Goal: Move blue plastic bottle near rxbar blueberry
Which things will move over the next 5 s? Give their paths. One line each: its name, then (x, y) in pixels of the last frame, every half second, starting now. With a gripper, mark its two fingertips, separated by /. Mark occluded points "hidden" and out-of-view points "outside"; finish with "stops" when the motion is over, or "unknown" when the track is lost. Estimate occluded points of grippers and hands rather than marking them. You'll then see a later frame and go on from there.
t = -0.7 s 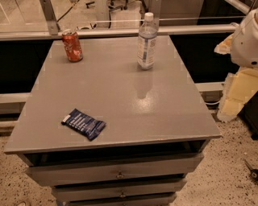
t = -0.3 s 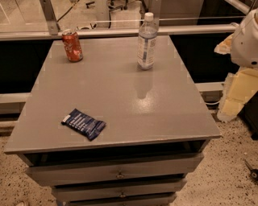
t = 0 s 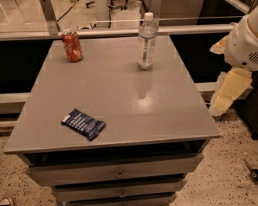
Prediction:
clear plastic bottle with blue label: (147, 43) (147, 43) (147, 43) (147, 43) (147, 43) (147, 42) (145, 42) (142, 41) (138, 41) (129, 40) (110, 49)
robot gripper: (214, 113)/(212, 49) (186, 96)/(193, 43) (165, 82)/(179, 35) (151, 70)/(169, 30) (141, 63)/(164, 28) (142, 52)/(153, 35) (141, 48)/(147, 38) (139, 47)/(142, 40) (135, 47)/(139, 39) (127, 48)/(131, 39) (109, 58)/(112, 47)

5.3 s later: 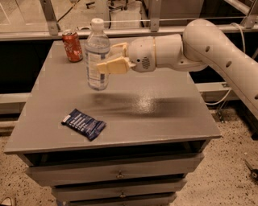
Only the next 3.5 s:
clear plastic bottle with blue label: (98, 57) (95, 68) (94, 76) (94, 84) (92, 89) (91, 92) stops
robot gripper: (97, 68)/(100, 55) (95, 78)/(98, 64) (94, 87)/(97, 72) (94, 94)/(97, 78) (94, 101)/(95, 84) (101, 104)/(103, 82) (121, 99)/(126, 64) (141, 93)/(150, 46)

